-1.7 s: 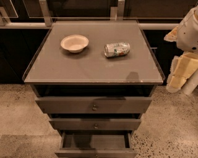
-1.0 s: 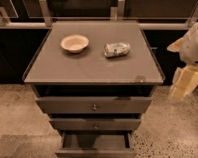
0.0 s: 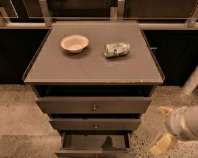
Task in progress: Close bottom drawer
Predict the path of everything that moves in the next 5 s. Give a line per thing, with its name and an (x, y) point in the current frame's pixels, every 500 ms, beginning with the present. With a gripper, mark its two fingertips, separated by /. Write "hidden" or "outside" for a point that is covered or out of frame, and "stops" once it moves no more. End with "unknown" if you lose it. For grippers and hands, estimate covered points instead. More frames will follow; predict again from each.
robot gripper with yellow fingers: (160, 108)/(151, 153) (156, 119)/(150, 148) (151, 129)/(148, 144) (147, 140)/(146, 144) (142, 151)/(141, 152) (138, 157)/(138, 157) (135, 157)/(136, 157) (134, 154)/(134, 156) (134, 150)/(134, 153) (131, 150)/(131, 153) (129, 150)/(129, 153)

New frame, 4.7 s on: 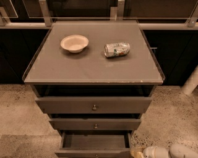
gray wooden drawer with knob: (96, 145) (96, 145) (96, 145) (96, 145) (96, 145) (96, 144) (97, 143) (97, 140) (97, 138) stops
robot gripper with yellow fingers: (130, 150)/(131, 153) (128, 150)/(129, 153) (126, 150)/(127, 153) (125, 150)/(125, 153) (123, 153)/(124, 155) (123, 154)/(124, 156) (123, 152)/(123, 154) (119, 145)/(119, 148) (115, 140)/(116, 142) stops

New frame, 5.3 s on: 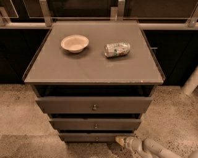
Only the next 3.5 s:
robot gripper with yellow fingers: (116, 137)/(116, 140) (116, 137)/(116, 139) (117, 137)/(117, 139) (117, 135)/(117, 138) (118, 135)/(119, 137) (121, 135)/(122, 138) (123, 136)/(123, 139) (123, 137)/(123, 139)

